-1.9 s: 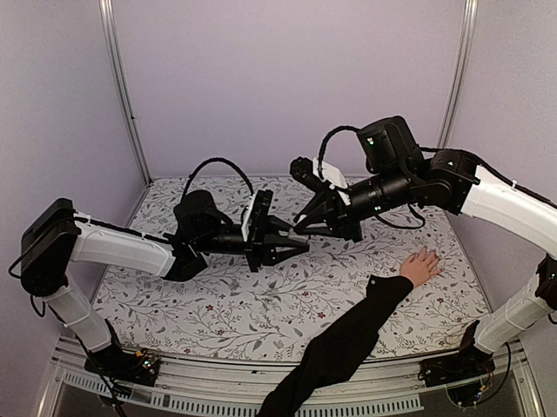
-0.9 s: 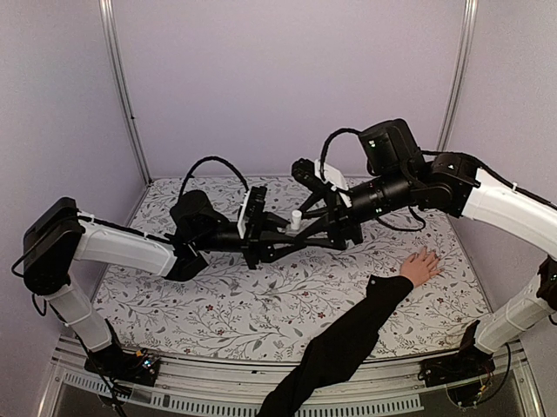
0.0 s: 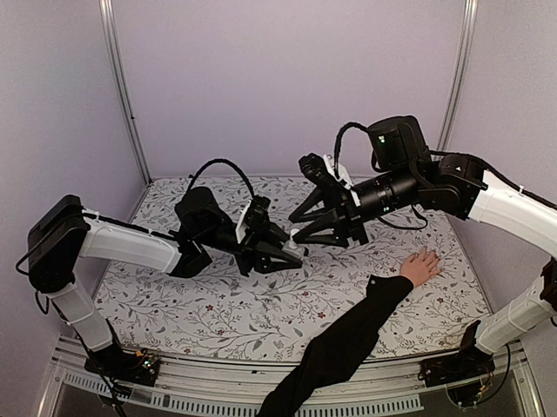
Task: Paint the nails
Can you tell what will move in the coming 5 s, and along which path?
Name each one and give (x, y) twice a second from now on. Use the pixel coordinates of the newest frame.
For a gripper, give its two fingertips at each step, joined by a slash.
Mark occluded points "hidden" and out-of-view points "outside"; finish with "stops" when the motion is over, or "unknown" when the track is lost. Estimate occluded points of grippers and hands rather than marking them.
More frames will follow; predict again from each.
nail polish bottle with white cap: (294, 245) (294, 245) (292, 239) (292, 220) (288, 210) (283, 221) (281, 236) (286, 240) (290, 238) (292, 217) (291, 198)
robot's left gripper: (305, 254)/(301, 262) (305, 255)/(300, 263) (304, 248)/(300, 256) (301, 228)/(301, 235) (297, 217)/(298, 224) (294, 229)/(292, 238) (293, 247)/(288, 255) (299, 253)/(294, 261) (303, 252)/(298, 260) (304, 227)/(303, 234) (296, 199)/(300, 205)
robot's right gripper: (295, 239)/(291, 221) (291, 238)/(289, 230) (289, 232)/(288, 226) (287, 214)/(288, 208) (285, 209)/(290, 197) (296, 213)/(300, 181) (295, 240)/(292, 206) (290, 246)/(285, 226) (287, 239)/(285, 232) (287, 214)/(288, 209) (284, 187)/(286, 183)

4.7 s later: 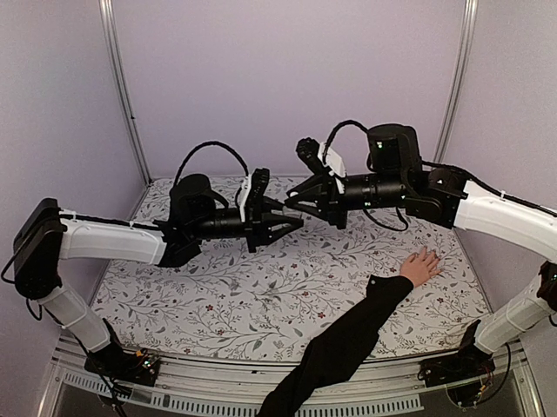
nail polish bottle with white cap: (292, 207) (291, 194) (290, 185) (293, 190) (296, 192) (293, 184) (291, 176) (294, 178) (297, 184) (296, 183) (294, 179)
robot's left gripper: (301, 215)/(302, 222) (294, 197)/(299, 202) (294, 191)/(300, 196) (301, 200)/(303, 206) (303, 200)/(306, 207) (298, 191)/(303, 196) (295, 184)/(300, 188) (297, 186)/(303, 190) (302, 191)/(306, 196) (301, 191)/(306, 195) (300, 188)/(304, 192)
robot's right gripper: (286, 203)/(288, 198) (282, 185)/(285, 181) (277, 185)/(292, 172) (291, 183)/(301, 164) (288, 190)/(290, 184) (287, 179)/(291, 176) (284, 171)/(289, 169) (294, 166)/(309, 153) (293, 182)/(300, 167) (289, 185)/(294, 174) (297, 176)/(302, 163)

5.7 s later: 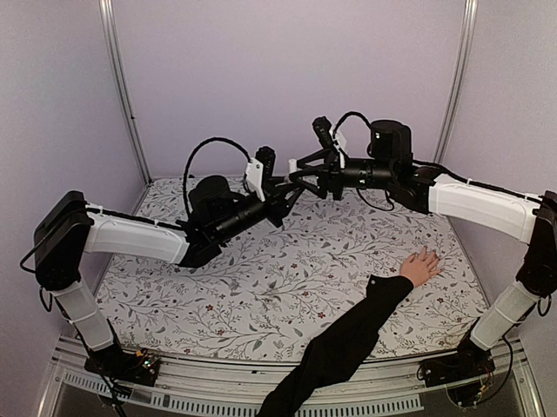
nail polish bottle with white cap: (292, 173) (303, 177) (313, 181) (320, 185) (312, 183) (309, 184) (315, 193) (321, 201) (318, 197) (314, 191) (313, 190)
robot's left gripper: (299, 181)/(304, 185) (309, 185)/(315, 189) (323, 191)/(329, 195) (325, 192)/(331, 196) (317, 190)/(324, 194) (311, 188)/(317, 192) (318, 202)/(323, 207) (326, 206)/(330, 212) (324, 205)/(329, 211) (317, 197)/(323, 202) (316, 196)/(322, 201)
robot's right gripper: (292, 177)/(298, 164) (296, 182)/(303, 171) (311, 185)/(316, 178) (315, 183)/(317, 180) (309, 179)/(312, 177) (303, 178)/(307, 176) (312, 183)/(326, 168) (314, 204)/(317, 189) (314, 193)/(315, 189) (308, 180)/(311, 178) (310, 179)/(323, 172)

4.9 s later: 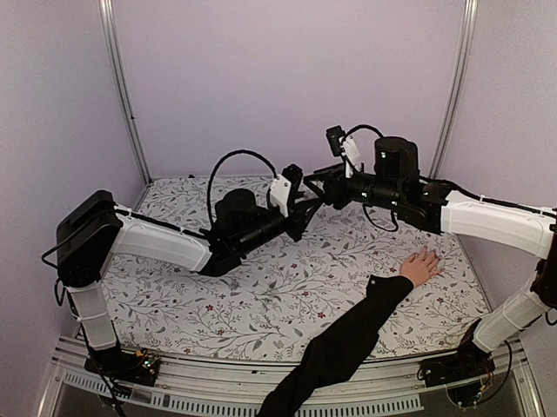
nail polish bottle with white cap: (312, 189) (318, 194) (321, 196) (316, 193) (309, 188) (310, 187) (317, 195) (319, 198) (317, 194) (310, 188) (308, 190)
robot's left gripper: (316, 196)/(321, 200) (320, 197)/(326, 202) (326, 202)/(330, 208) (322, 201)/(327, 206) (312, 193)/(317, 197) (314, 193)/(319, 198) (322, 202)/(327, 207) (326, 207)/(330, 213) (320, 199)/(325, 205) (312, 193)/(318, 197) (310, 194)/(316, 198)
robot's right gripper: (307, 179)/(317, 174) (323, 186)/(331, 170) (318, 195)/(319, 188) (314, 190)/(316, 187) (301, 182)/(305, 179) (301, 186)/(315, 176) (316, 193)/(321, 175) (314, 199)/(314, 194) (311, 189)/(313, 186) (301, 181)/(305, 179) (300, 181)/(304, 179)

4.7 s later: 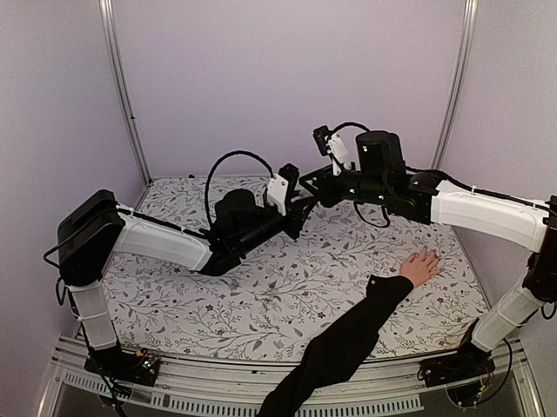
nail polish bottle with white cap: (307, 188) (310, 192) (316, 198) (318, 201) (310, 196) (306, 205) (302, 220) (299, 232) stops
robot's left gripper: (311, 194)/(317, 198) (313, 193)/(319, 198) (320, 202)/(325, 208) (325, 208)/(329, 214) (316, 200)/(321, 205) (308, 197)/(313, 202) (302, 225)/(305, 231) (308, 241)/(310, 248) stops
robot's right gripper: (300, 181)/(304, 180) (302, 184)/(316, 177) (309, 202)/(314, 186) (312, 201)/(312, 197) (301, 190)/(304, 187) (294, 186)/(297, 183) (294, 217)/(301, 197) (297, 230)/(298, 218) (294, 231)/(294, 220) (293, 236)/(293, 220) (296, 240)/(297, 226)

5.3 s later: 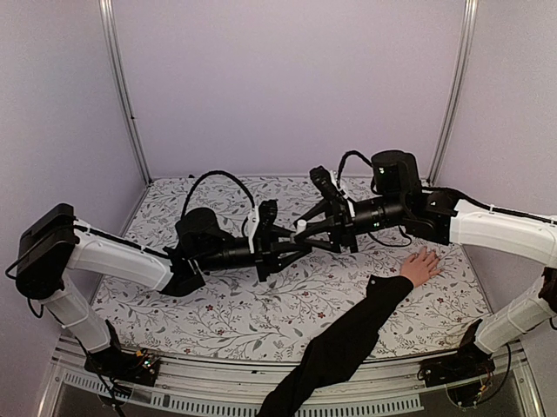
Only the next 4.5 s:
nail polish bottle with white cap: (300, 234) (301, 235) (300, 227) (296, 215) (296, 215) (297, 217) (300, 229) (300, 237) (300, 228) (297, 213)
robot's left gripper: (309, 240)/(310, 248) (310, 241)/(311, 249) (309, 234)/(311, 241) (302, 220)/(306, 226) (298, 217)/(303, 223) (304, 223)/(307, 230) (309, 235)/(310, 243) (310, 243)/(311, 252) (309, 237)/(311, 245) (303, 218)/(307, 224)
robot's right gripper: (297, 239)/(296, 226) (298, 233)/(298, 227) (296, 223)/(297, 219) (289, 210)/(292, 207) (287, 206)/(291, 204) (295, 212)/(307, 195) (306, 232)/(305, 213) (299, 235)/(296, 225) (296, 225)/(296, 221) (292, 206)/(293, 203)

